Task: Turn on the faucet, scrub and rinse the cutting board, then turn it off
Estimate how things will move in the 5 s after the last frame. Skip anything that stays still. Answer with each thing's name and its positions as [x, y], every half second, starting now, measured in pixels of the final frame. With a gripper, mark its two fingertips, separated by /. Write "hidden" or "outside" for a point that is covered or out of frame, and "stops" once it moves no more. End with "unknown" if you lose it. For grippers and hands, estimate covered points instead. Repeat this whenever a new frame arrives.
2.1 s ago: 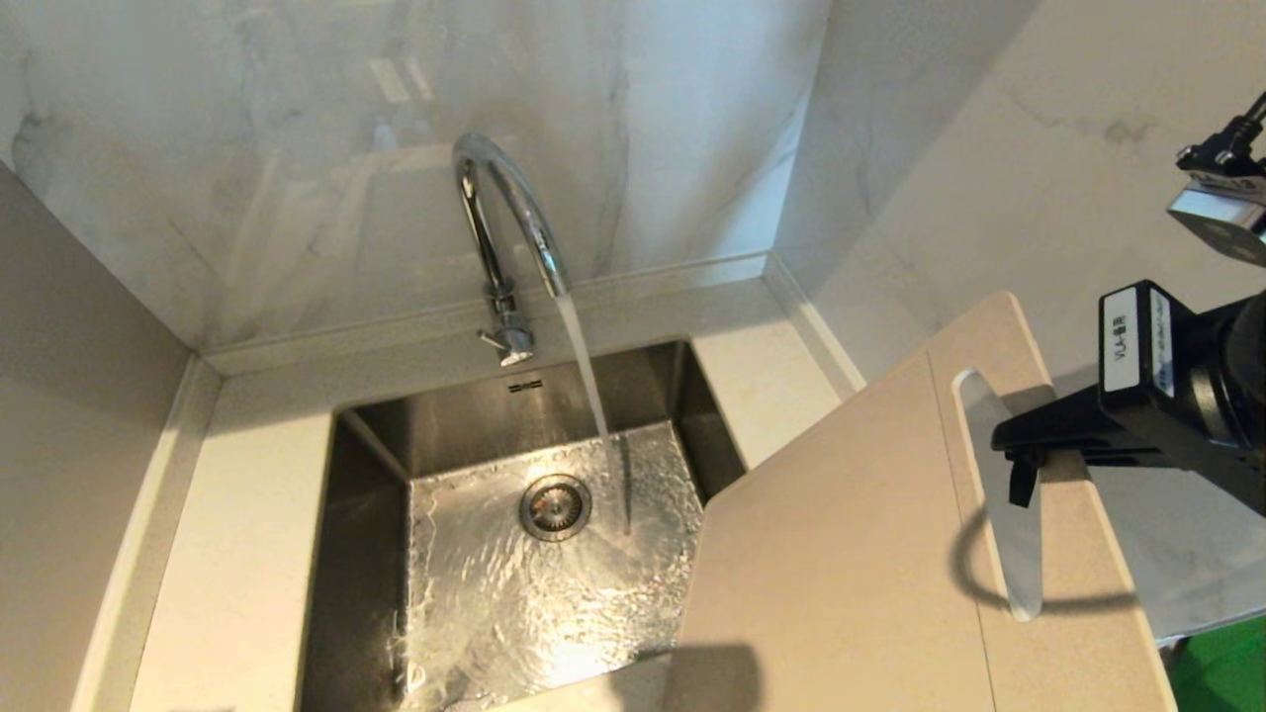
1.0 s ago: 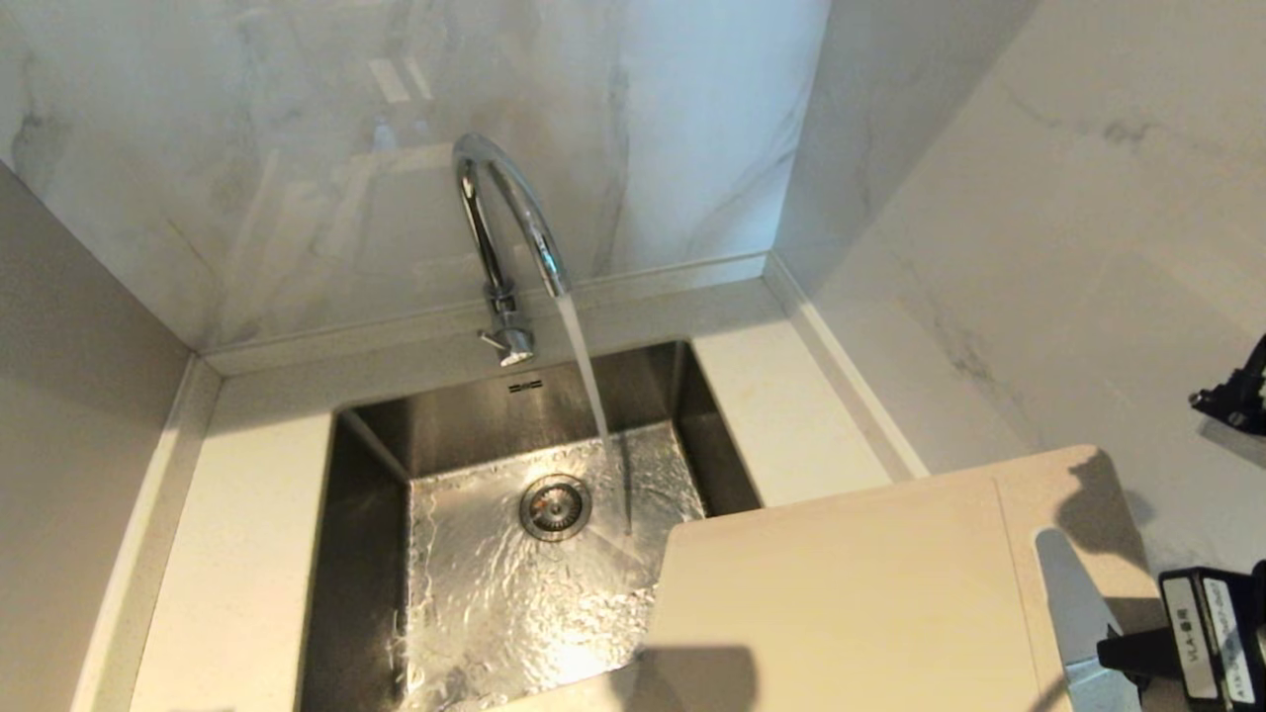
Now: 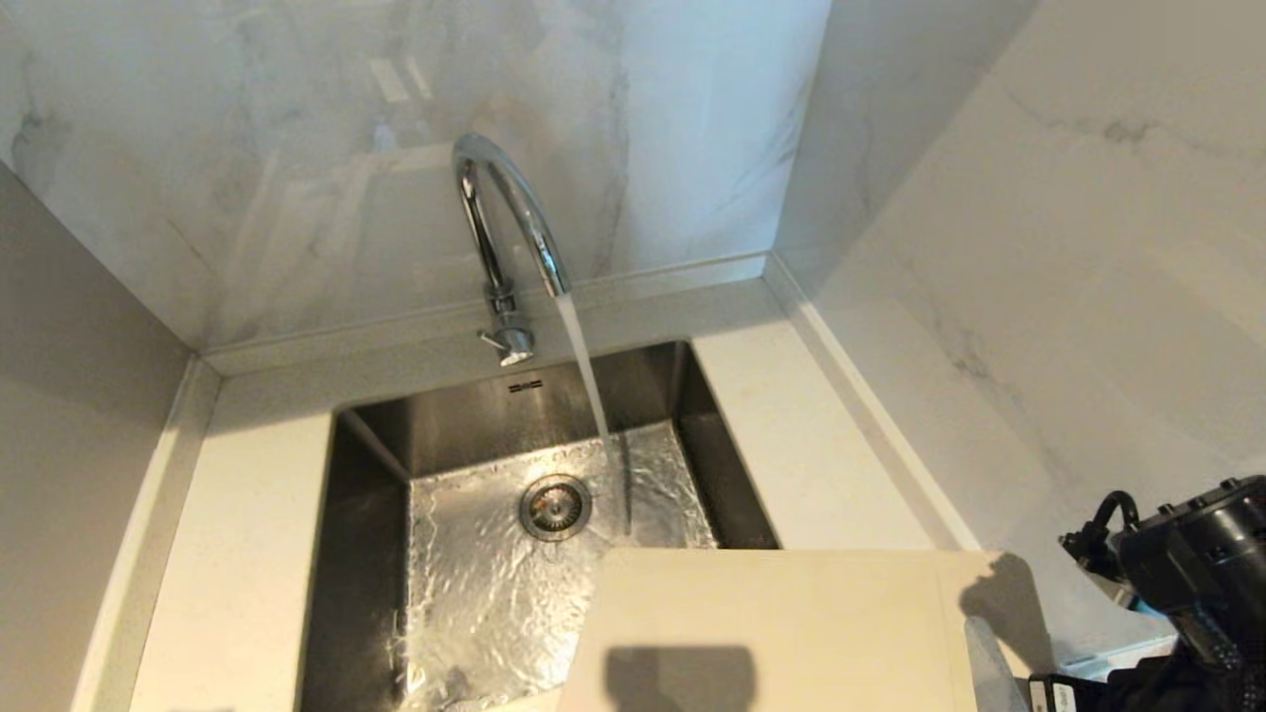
beige cutting board: [797, 692] [770, 688] [743, 683] [740, 671] [738, 660] [730, 652] [726, 641] stops
robot's right gripper: outside [970, 690]/[985, 692] [936, 665]/[950, 667] [955, 648]/[968, 651] [932, 622]/[944, 623] [914, 620]/[952, 624] [895, 608]/[976, 617] [899, 602]/[985, 612] [1006, 639]/[1011, 639] [1148, 661]/[1152, 661] outside

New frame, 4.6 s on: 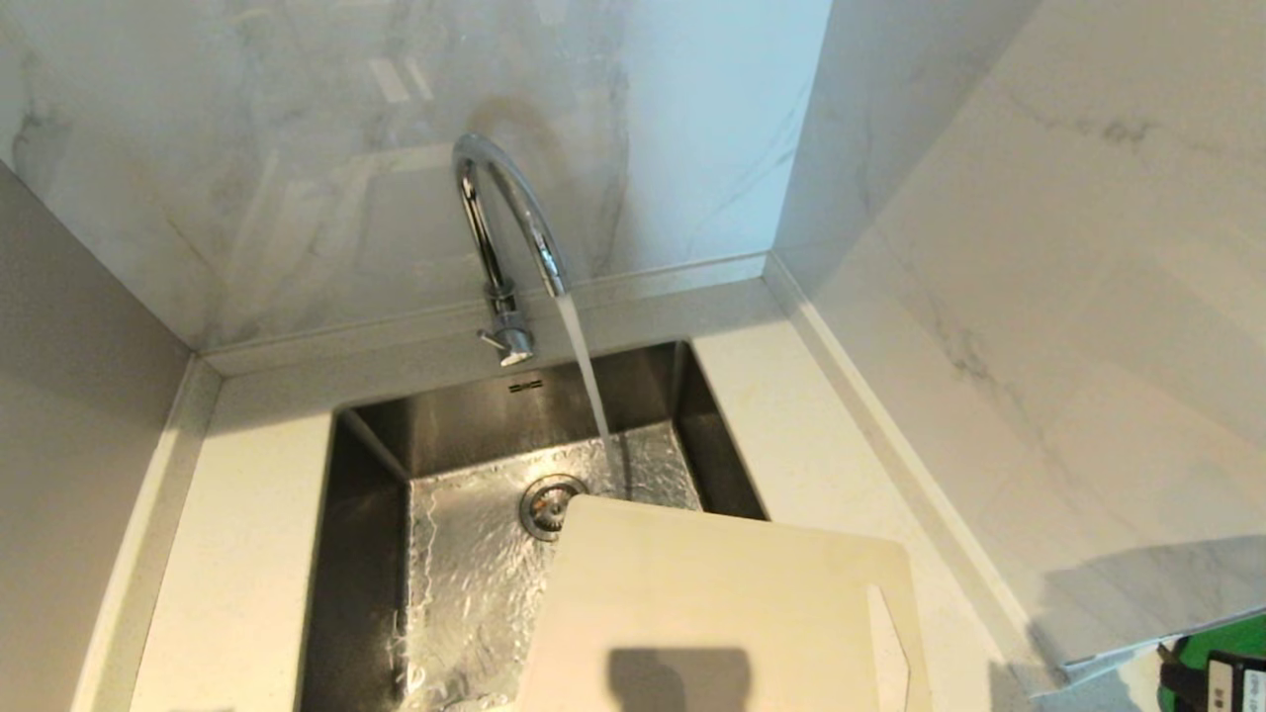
robot's right gripper: [1170, 656]/[1175, 657] outside outside [1223, 685]/[1228, 685] outside outside outside outside stops

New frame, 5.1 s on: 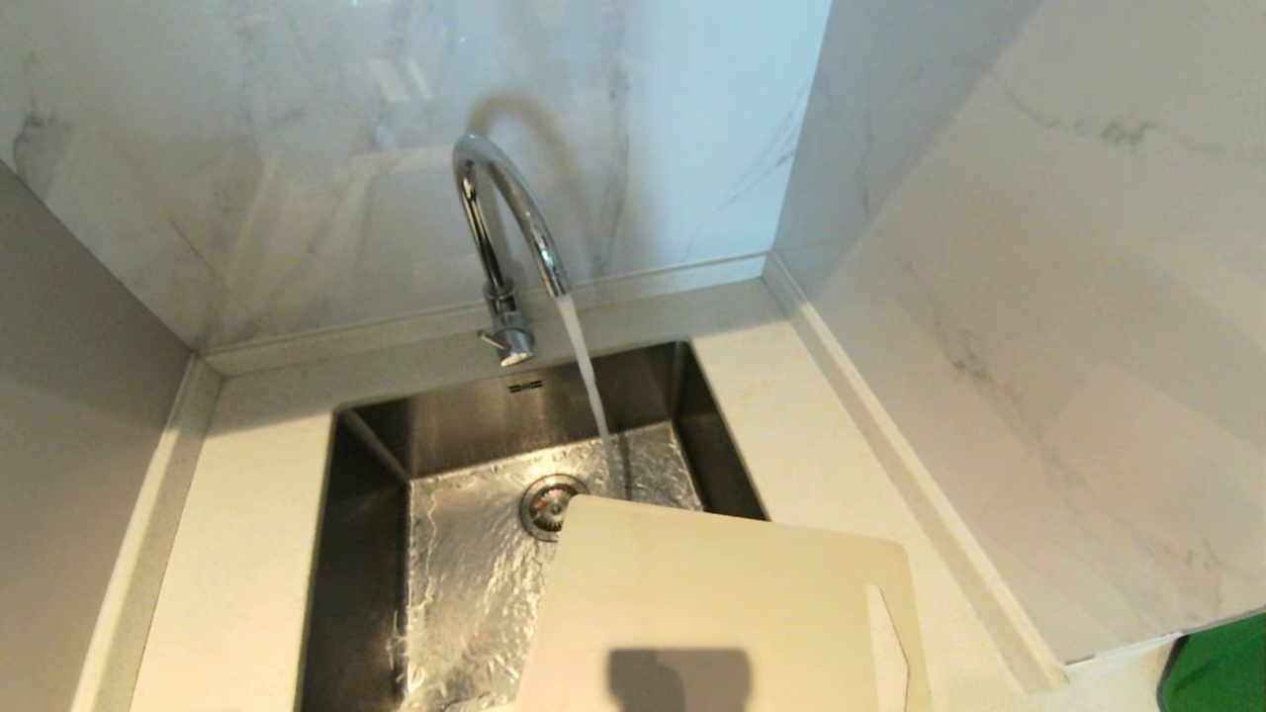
yellow and green sponge: hidden hidden [131, 461] [195, 494] [205, 541] [204, 562] [204, 572] [211, 578] stops
robot's left gripper: outside outside [102, 517]/[106, 519] [197, 542]/[200, 543] [200, 586]/[202, 586] [195, 604]/[197, 605] [194, 610]/[196, 610] [197, 616]/[210, 617] [175, 610]/[234, 614] [147, 598]/[228, 606] [80, 581]/[162, 606]

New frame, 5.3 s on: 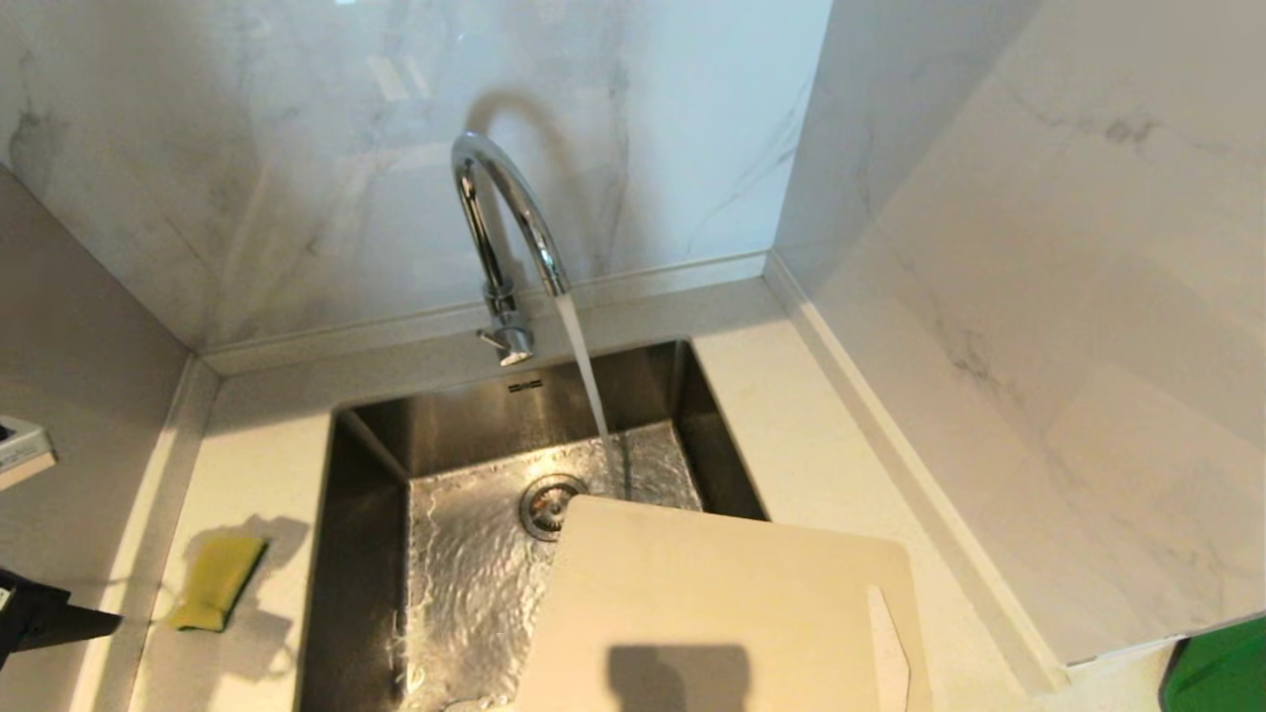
robot's left gripper: [68, 606]/[121, 627] [109, 654]/[111, 656] [156, 656]/[158, 657] [276, 561]/[277, 562] [381, 483]/[382, 484] [447, 439]/[448, 439] [480, 402]/[481, 402] [486, 385]/[487, 386] [494, 367]/[495, 367] [492, 347]/[493, 347] [494, 341]/[495, 341]

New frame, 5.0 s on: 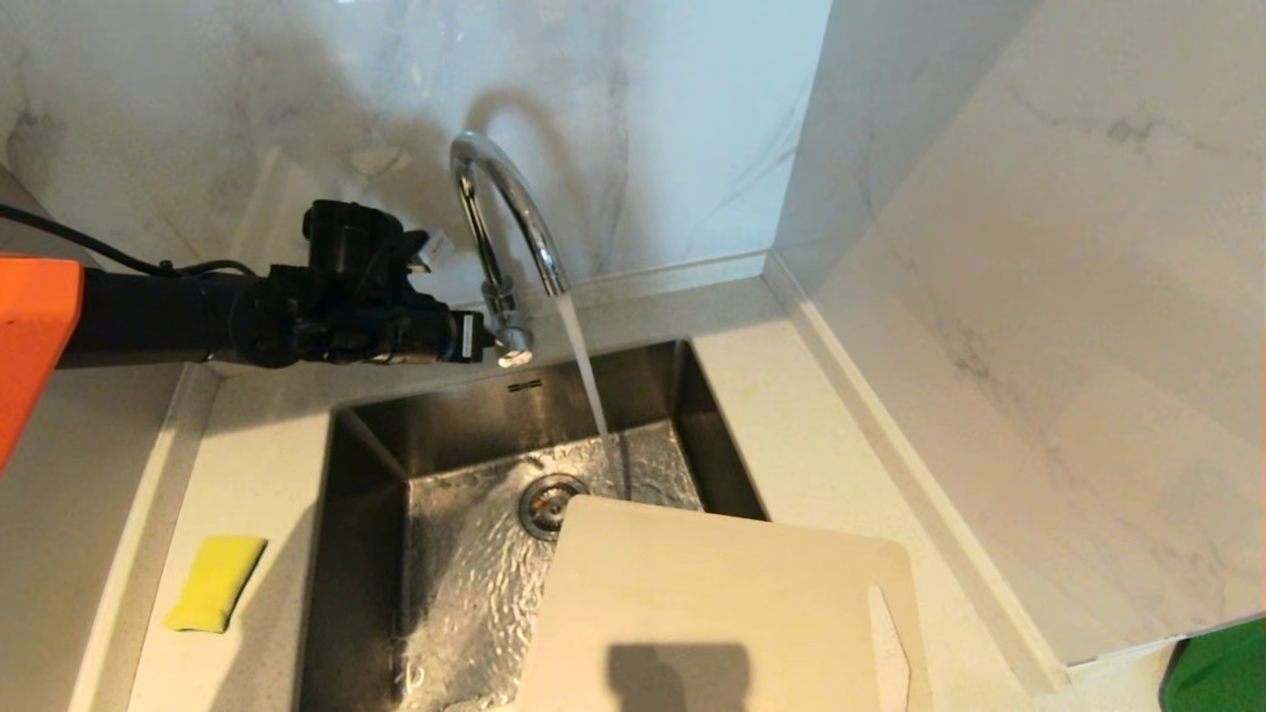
robot's left gripper: [494, 341]/[495, 341] [495, 332]/[497, 332] [488, 323]/[489, 323] [491, 319]/[492, 319] [471, 326]/[472, 326] [394, 387]/[395, 387] [305, 391]/[307, 392] [141, 460]/[143, 461] [67, 630]/[70, 631] outside outside

